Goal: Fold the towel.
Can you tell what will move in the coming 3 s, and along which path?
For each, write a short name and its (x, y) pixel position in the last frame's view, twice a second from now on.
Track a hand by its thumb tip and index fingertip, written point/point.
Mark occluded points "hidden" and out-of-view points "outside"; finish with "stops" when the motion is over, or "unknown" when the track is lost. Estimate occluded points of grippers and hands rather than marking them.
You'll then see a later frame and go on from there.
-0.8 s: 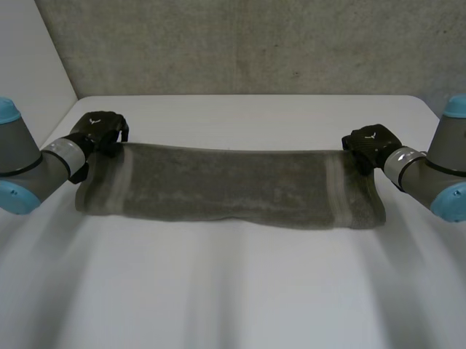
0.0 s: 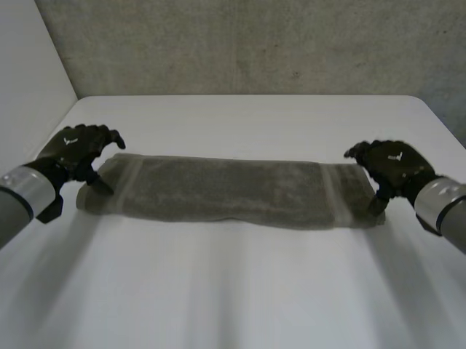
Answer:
gray striped towel: (229, 190) (229, 190) (323, 203) (272, 203) (265, 202) (269, 202) (273, 202)
left robot hand: (111, 193)/(123, 148) (116, 211)/(130, 163) (113, 208)/(125, 159) (113, 209)/(125, 160) (113, 208)/(126, 158) (114, 207)/(127, 155) (115, 206)/(129, 153)
right robot hand: (373, 213)/(345, 156) (360, 220)/(352, 204) outside (193, 204)/(182, 192) (233, 202)/(223, 190) (284, 201)/(275, 187) (334, 199)/(326, 184)

